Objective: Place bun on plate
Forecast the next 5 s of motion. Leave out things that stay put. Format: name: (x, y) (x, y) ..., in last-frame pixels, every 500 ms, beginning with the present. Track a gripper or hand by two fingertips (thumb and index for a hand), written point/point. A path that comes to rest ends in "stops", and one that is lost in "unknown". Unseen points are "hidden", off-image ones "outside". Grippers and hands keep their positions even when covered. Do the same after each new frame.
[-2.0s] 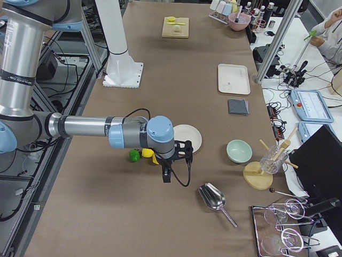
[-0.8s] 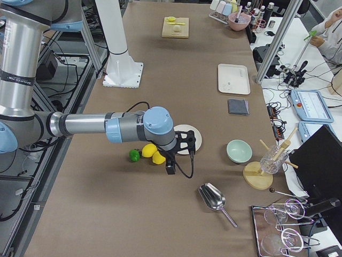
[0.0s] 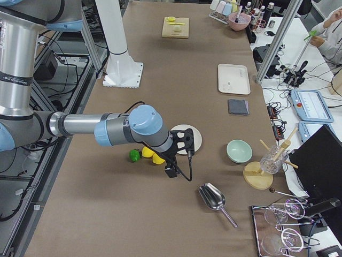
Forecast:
round cream plate: (185, 139) (185, 139) (185, 139) (185, 139) (185, 139) (185, 139) (185, 139) (185, 139) (184, 139) (186, 129) (189, 110)
robot's left gripper: outside outside (198, 4)/(194, 6) (198, 7)/(194, 9) stops
robot's right gripper: (177, 154)/(178, 175) (178, 152)/(178, 173) (180, 143)/(180, 162) (179, 140)/(178, 157) (183, 144)/(183, 160) (188, 146)/(188, 159) (189, 147)/(189, 159) (185, 152)/(185, 158) (182, 154)/(182, 157) (182, 152)/(182, 153) (187, 132)/(187, 133)

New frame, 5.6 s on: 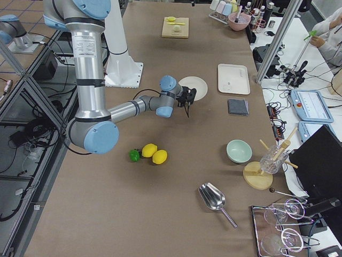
round cream plate: (192, 88) (186, 66) (184, 65) (182, 66) stops
small pale bun: (177, 28) (177, 28) (177, 28) (177, 28) (177, 28) (177, 28) (177, 28) (177, 28) (178, 29) (178, 30) (180, 37)
robot's left gripper: (196, 6)/(193, 9) (196, 7)/(193, 9) (196, 7)/(193, 10) (195, 7)/(192, 10) (194, 9)/(191, 11) (187, 20)/(184, 24) (182, 24)/(179, 28) (180, 28)/(178, 32) (178, 30)/(176, 33) (178, 32)/(177, 33) (183, 37)/(183, 37)
robot's right gripper: (187, 99)/(187, 99) (180, 75)/(179, 76) (175, 75)/(175, 75) (177, 71)/(176, 74) (184, 64)/(179, 73) (195, 70)/(190, 81) (200, 85)/(197, 98) (199, 92)/(197, 105) (199, 93)/(197, 106) (199, 96)/(197, 109) (194, 109)/(192, 123)

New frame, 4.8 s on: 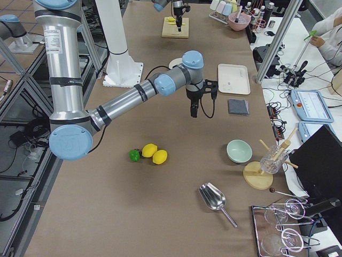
small pale bun: (178, 30) (182, 45) (182, 54) (182, 63) (182, 65) stops
robot's left gripper: (179, 33)/(178, 33) (184, 46)/(184, 46) (179, 69)/(179, 69) (183, 69)/(183, 70) (184, 67)/(184, 69) (182, 57)/(180, 62) (185, 50)/(184, 56) (197, 21)/(195, 28) (198, 0)/(194, 6) outside/(185, 1) outside
robot's right gripper: (197, 102)/(196, 116) (192, 113)/(189, 128) (191, 115)/(188, 129) (191, 115)/(188, 129) (191, 115)/(187, 129) (188, 119)/(185, 134) (185, 126)/(183, 141) (175, 153)/(175, 171) (168, 164)/(169, 185) (164, 168)/(164, 188) (162, 170)/(161, 190)

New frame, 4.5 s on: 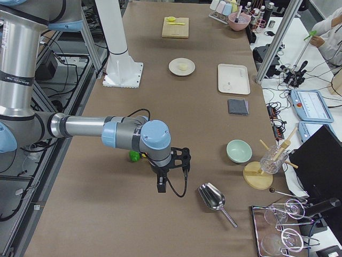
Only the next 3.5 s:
hand on the left: (313, 36)/(310, 40) (313, 36)/(310, 40) (313, 36)/(310, 40) (313, 36)/(310, 40) (322, 30)/(318, 34) outside outside outside

